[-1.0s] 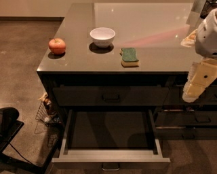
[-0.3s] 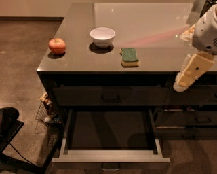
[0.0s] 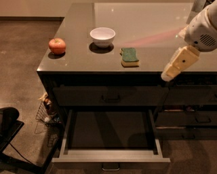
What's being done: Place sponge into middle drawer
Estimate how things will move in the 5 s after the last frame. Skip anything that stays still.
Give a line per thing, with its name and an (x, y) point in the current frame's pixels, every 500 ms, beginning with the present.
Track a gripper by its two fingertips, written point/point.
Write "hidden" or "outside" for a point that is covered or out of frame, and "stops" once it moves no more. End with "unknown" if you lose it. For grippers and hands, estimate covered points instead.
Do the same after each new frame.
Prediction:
green and yellow sponge: (130, 57) (130, 57) (130, 57) (130, 57) (130, 57) (130, 57) (130, 57) (132, 57) (136, 56) (137, 58) (143, 60)
robot gripper: (165, 78)/(180, 35) (146, 64)/(170, 35) (140, 60)/(164, 36) (135, 58)/(163, 37) (122, 53)/(160, 41) (116, 52)/(152, 46) (119, 57)/(149, 53) (124, 61)/(146, 57) (129, 60)/(145, 57) (129, 62)/(146, 58) (135, 66)/(151, 59)

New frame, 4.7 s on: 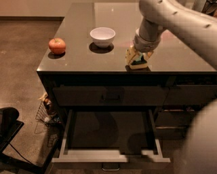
green and yellow sponge: (137, 59) (146, 61) (147, 82) (144, 103) (140, 106) (133, 111) (125, 119) (121, 126) (122, 132) (122, 133) (122, 134)
robot gripper: (129, 63)/(146, 59) (139, 68)/(153, 59) (141, 90)/(153, 80) (139, 111)/(150, 101) (135, 113)/(145, 103) (129, 118)/(138, 108) (123, 126)/(130, 117) (119, 134)/(125, 124) (120, 140)/(126, 130) (120, 141)/(126, 130) (117, 142)/(127, 127)

